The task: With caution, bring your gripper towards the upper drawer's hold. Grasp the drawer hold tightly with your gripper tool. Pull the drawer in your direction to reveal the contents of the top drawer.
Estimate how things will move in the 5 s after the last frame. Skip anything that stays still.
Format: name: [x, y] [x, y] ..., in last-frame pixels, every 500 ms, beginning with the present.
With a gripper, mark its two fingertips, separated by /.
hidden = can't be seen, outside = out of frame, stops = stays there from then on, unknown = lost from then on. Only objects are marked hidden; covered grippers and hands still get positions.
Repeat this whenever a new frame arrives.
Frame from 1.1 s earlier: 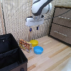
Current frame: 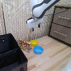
gripper: [39, 27]/[34, 30] [40, 26]/[35, 29] [41, 24]/[37, 29] [41, 22]/[38, 28] [42, 21]/[40, 27] [48, 19]/[45, 26] [55, 17]/[52, 24] [61, 16]/[59, 22] [66, 15]/[64, 22] [69, 16]/[68, 21] [69, 17]/[68, 19]

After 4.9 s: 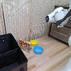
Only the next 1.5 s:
brown fabric drawer with metal handle: [63, 18] [62, 19] [61, 20] [60, 22]
gripper: [69, 17]/[68, 19] [65, 19]/[65, 20] [59, 21]/[59, 22] [56, 22]/[56, 24]

